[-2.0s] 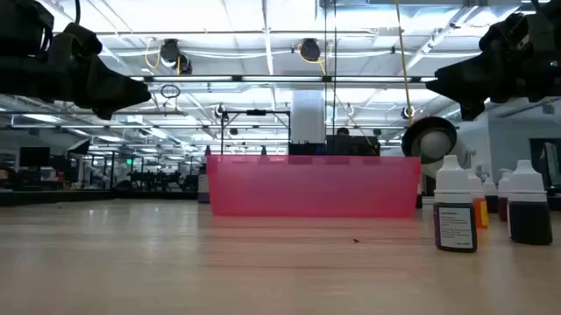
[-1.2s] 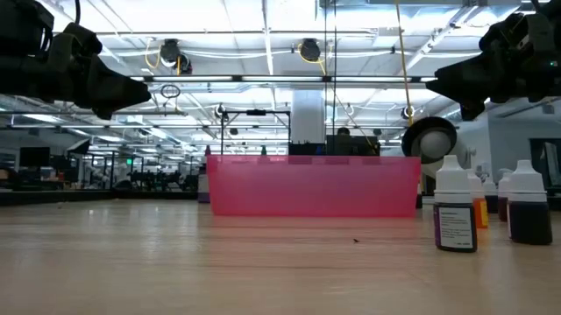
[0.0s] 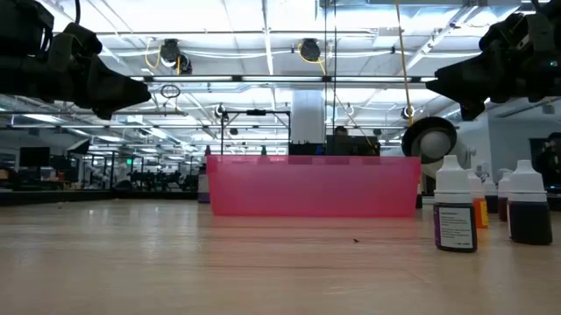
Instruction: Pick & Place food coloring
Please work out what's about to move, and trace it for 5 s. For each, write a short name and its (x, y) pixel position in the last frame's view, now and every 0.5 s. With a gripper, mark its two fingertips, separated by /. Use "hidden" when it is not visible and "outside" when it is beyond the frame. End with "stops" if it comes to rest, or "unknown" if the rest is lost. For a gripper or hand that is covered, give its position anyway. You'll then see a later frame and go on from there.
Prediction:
robot's right gripper: (436, 93)/(432, 100) (436, 92)/(432, 100) (436, 92)/(432, 100) (436, 92)/(432, 100) (436, 85)/(431, 93) (439, 56)/(433, 68) (427, 99)/(433, 112) (407, 156)/(417, 157) (398, 186)/(409, 182) (412, 203)/(423, 198) (407, 203)/(418, 199)

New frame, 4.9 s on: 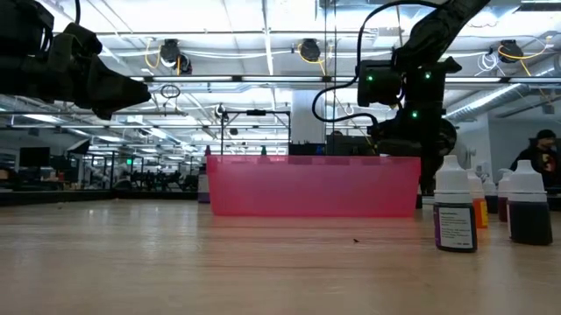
dark food coloring bottle: (416, 194) (416, 194) (379, 183) (342, 171) (305, 159) (313, 173) (321, 186) (325, 194) stops
robot's right gripper: (407, 203)/(418, 199) (409, 202)/(415, 200) (404, 171)/(406, 171) (334, 98)/(336, 99) (291, 169)/(292, 168) (307, 195)/(308, 194) (306, 202)/(310, 198) (335, 137)/(340, 139) (428, 158)/(433, 155) (432, 196)/(441, 192) (434, 206)/(442, 203)

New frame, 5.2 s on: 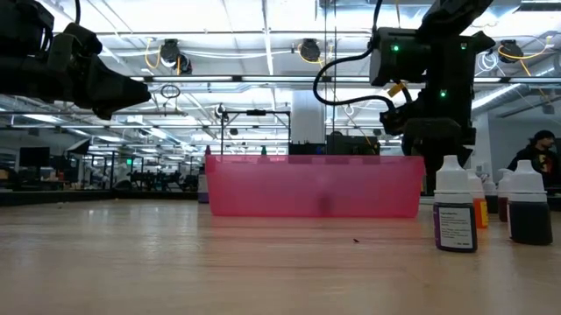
dark food coloring bottle: hidden hidden (430, 158) (352, 96) (354, 178) (352, 194) stops
robot's right gripper: (431, 205)/(438, 203) (437, 205)/(439, 204) (417, 156)/(419, 155) (345, 111)/(346, 111) (341, 190)/(342, 189) (341, 203)/(342, 201) (378, 162)/(381, 161) (459, 151)/(466, 145) (482, 194)/(495, 189) (478, 210)/(490, 206) (475, 210)/(484, 206)

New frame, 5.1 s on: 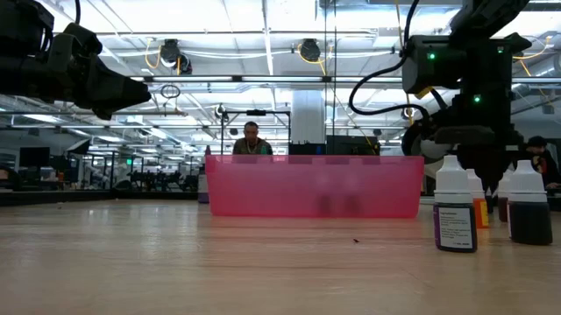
dark blue food coloring bottle: (486, 196) (467, 168) (377, 113) (298, 130) (285, 178) (292, 193) stops
robot's right gripper: (475, 209)/(483, 207) (459, 196)/(461, 196) (360, 97)/(361, 98) (274, 131)/(275, 132) (263, 183)/(264, 183) (276, 203)/(278, 202) (289, 154)/(295, 157) (446, 122)/(447, 121) (510, 164)/(517, 158) (511, 207)/(522, 204) (515, 210)/(525, 209)

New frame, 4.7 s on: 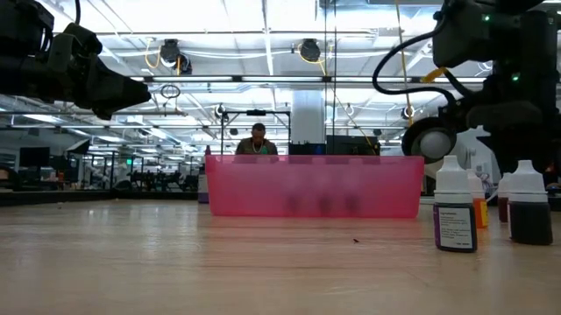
orange food coloring bottle: hidden hidden hidden (337, 56) (317, 100) (320, 165) (335, 190) hidden hidden hidden hidden
robot's right gripper: (511, 210)/(522, 208) (516, 210)/(524, 209) (481, 197)/(483, 197) (362, 77)/(363, 78) (286, 92)/(287, 93) (315, 187)/(316, 187) (325, 201)/(327, 200) (350, 140)/(358, 145) (478, 162)/(484, 164) (494, 202)/(501, 203) (507, 221)/(513, 221)

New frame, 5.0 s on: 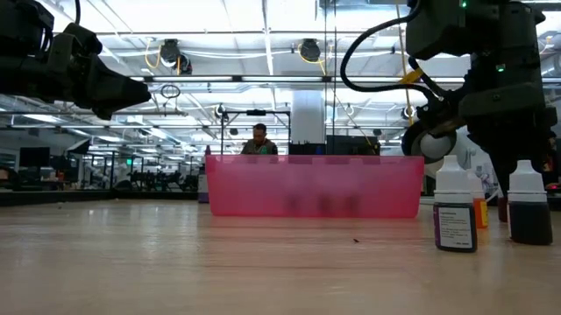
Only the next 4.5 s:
translucent pink bin: (315, 186) (315, 186) (310, 186) (306, 186) stops
red food coloring bottle: (508, 198) (508, 198) (439, 152) (369, 106) (300, 60) (323, 157) (336, 189) hidden hidden hidden
robot's right gripper: (507, 221)/(513, 221) (496, 220)/(502, 220) (491, 218)/(492, 218) (347, 84)/(349, 86) (292, 73)/(293, 75) (322, 174)/(323, 174) (332, 207)/(333, 206) (335, 182)/(339, 183) (425, 94)/(432, 102) outside

